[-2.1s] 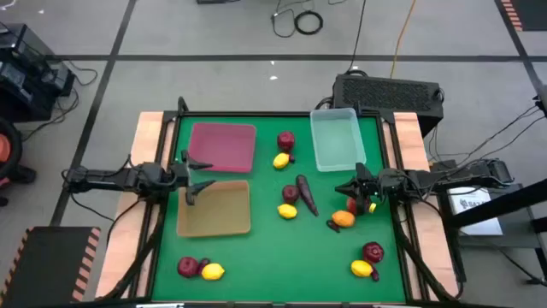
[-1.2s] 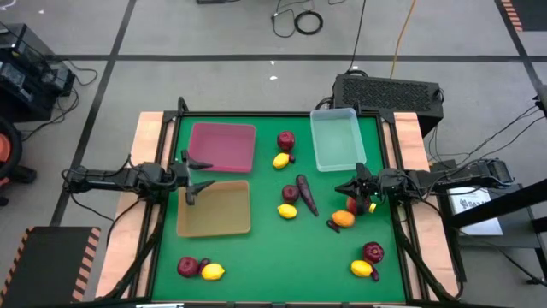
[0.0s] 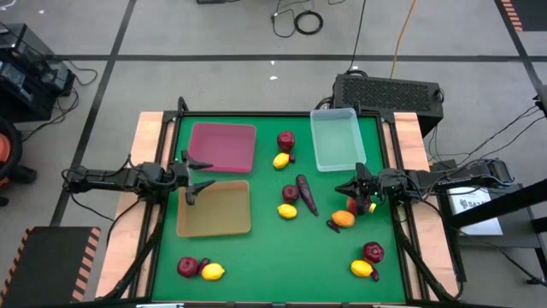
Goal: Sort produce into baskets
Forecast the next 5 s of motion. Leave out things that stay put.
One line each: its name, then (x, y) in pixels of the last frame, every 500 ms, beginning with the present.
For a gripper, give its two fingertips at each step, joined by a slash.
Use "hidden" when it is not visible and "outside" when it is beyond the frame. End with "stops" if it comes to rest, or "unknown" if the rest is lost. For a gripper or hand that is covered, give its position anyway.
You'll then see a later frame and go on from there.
robot's left gripper: (213, 167)/(215, 182) (213, 167)/(215, 182) (213, 166)/(215, 181) (210, 157)/(210, 166) (211, 167)/(207, 174) (208, 188)/(207, 198) (196, 243)/(196, 253) (200, 259)/(197, 271) (194, 253)/(188, 274) (187, 258)/(179, 279) (190, 258)/(182, 277)
robot's right gripper: (334, 189)/(334, 189) (334, 189)/(334, 189) (334, 174)/(334, 174) (332, 163)/(332, 163) (299, 181)/(299, 181) (295, 203)/(295, 203) (296, 207)/(296, 207) (294, 200)/(294, 200) (293, 194)/(293, 194) (292, 188)/(292, 188) (292, 184)/(292, 184)

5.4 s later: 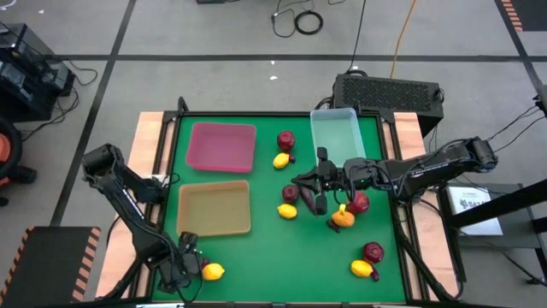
dark red apple: hidden hidden (211, 177) (204, 132) (205, 135) (204, 143) (211, 147) (219, 149) stops
robot's left gripper: (192, 259)/(184, 279) (193, 254)/(188, 271) (206, 160)/(215, 172) (201, 129)/(213, 134) (202, 129)/(215, 134) (196, 133)/(214, 137) (226, 120)/(242, 125) (270, 121)/(284, 131) (282, 124)/(293, 139) (283, 132)/(293, 146) (282, 134)/(293, 147)
robot's right gripper: (291, 180)/(291, 180) (291, 177)/(291, 177) (291, 177)/(291, 177) (290, 175)/(290, 175) (291, 182)/(291, 182) (313, 164)/(313, 164) (324, 160)/(324, 160) (319, 165)/(319, 165) stops

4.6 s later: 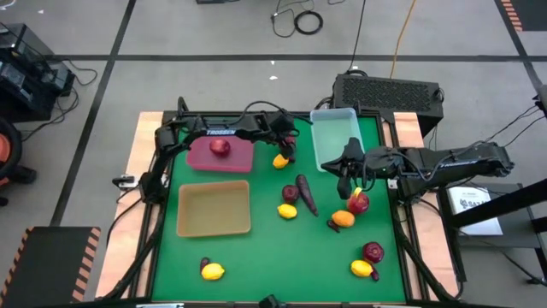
dark red apple: (220, 147) (220, 147) (220, 147) (223, 150) (226, 154) (228, 156) (229, 158) hidden hidden hidden hidden
dark red apple: (286, 141) (286, 141) (271, 125) (247, 131) (222, 137) (210, 143) (215, 150) hidden (214, 145) stops
robot's left gripper: (283, 133)/(293, 147) (283, 134)/(292, 146) (266, 118)/(277, 130) (211, 119)/(225, 128) (200, 128)/(217, 133) (202, 121)/(220, 128) (241, 139)/(252, 153) (284, 166)/(285, 187) (314, 170)/(314, 191) (324, 173)/(323, 195) (320, 173)/(319, 194)
robot's right gripper: (321, 166)/(321, 166) (321, 166)/(321, 166) (321, 168)/(321, 168) (320, 168)/(320, 168) (313, 167)/(313, 167) (312, 168)/(312, 168) (312, 167)/(312, 167) (312, 168)/(312, 168) (336, 191)/(336, 191) (357, 198)/(357, 198) (361, 199)/(368, 195)

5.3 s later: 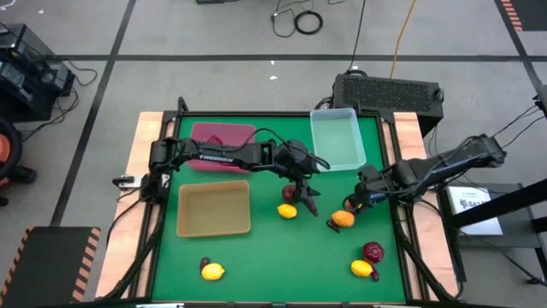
red and yellow apple: (356, 203) (356, 203) (356, 203) (346, 185) (299, 153) (256, 135) (243, 142) stops
robot's left gripper: (319, 173)/(319, 193) (318, 169)/(318, 190) (316, 170)/(317, 190) (304, 161)/(304, 182) (253, 126)/(259, 151) (220, 139)/(227, 159) (213, 140)/(220, 159) (215, 141)/(221, 160) (229, 144)/(235, 166) (267, 168)/(265, 189) (277, 164)/(276, 183)
robot's right gripper: (361, 201)/(368, 197) (361, 202)/(366, 200) (362, 203)/(365, 202) (358, 190)/(359, 190) (313, 149)/(313, 149) (260, 133)/(260, 133) (246, 129)/(249, 128) (257, 137)/(262, 133) (315, 183)/(320, 176) (352, 235)/(358, 230) (364, 253)/(377, 243)

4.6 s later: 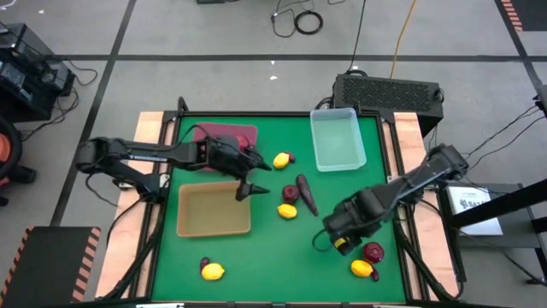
glossy purple-red round fruit: (373, 252) (373, 252) (373, 252) hidden hidden hidden hidden hidden hidden (269, 169) (252, 152)
robot's left gripper: (272, 170)/(270, 191) (279, 160)/(279, 179) (279, 159)/(281, 174) (279, 160)/(281, 175) (279, 160)/(281, 175) (279, 159)/(281, 175) (279, 159)/(281, 175) (279, 160)/(281, 175) (270, 157)/(272, 173) (232, 142)/(243, 159) (198, 136)/(216, 149)
robot's right gripper: (358, 242)/(365, 237) (367, 254)/(380, 245) (369, 254)/(377, 248) (373, 252)/(375, 250) (375, 249)/(375, 249) (371, 250)/(373, 248) (370, 253)/(376, 236) (371, 255)/(376, 236) (366, 246)/(370, 229) (284, 190)/(290, 176) (240, 148)/(247, 137)

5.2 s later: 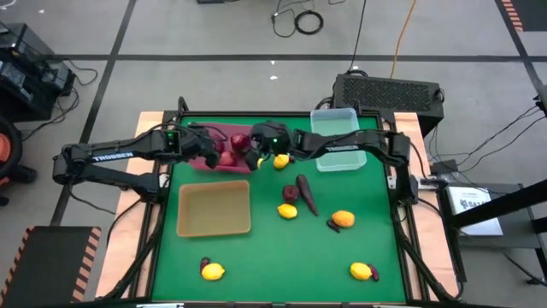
glossy purple-red round fruit: (243, 144) (243, 150) (241, 158) stops
small dark maroon fruit: (291, 193) (291, 193) (291, 193) (291, 193) (291, 193) (291, 193) (291, 194) (290, 195) (265, 177) (234, 155) (209, 137)
robot's left gripper: (198, 138)/(216, 149) (201, 141)/(220, 149) (205, 139)/(223, 147) (224, 140)/(238, 154) (271, 172)/(274, 192) (298, 183)/(300, 204) (291, 183)/(296, 203) (290, 184)/(295, 204) (290, 180)/(294, 194) (217, 124)/(229, 135) (200, 131)/(214, 135)
robot's right gripper: (238, 149)/(245, 138) (240, 155)/(248, 141) (239, 155)/(247, 140) (286, 164)/(292, 146) (329, 189)/(342, 171) (357, 212)/(367, 195) (354, 215)/(364, 198) (343, 214)/(353, 198) (342, 214)/(353, 198) (337, 211)/(347, 196) (332, 211)/(342, 195)

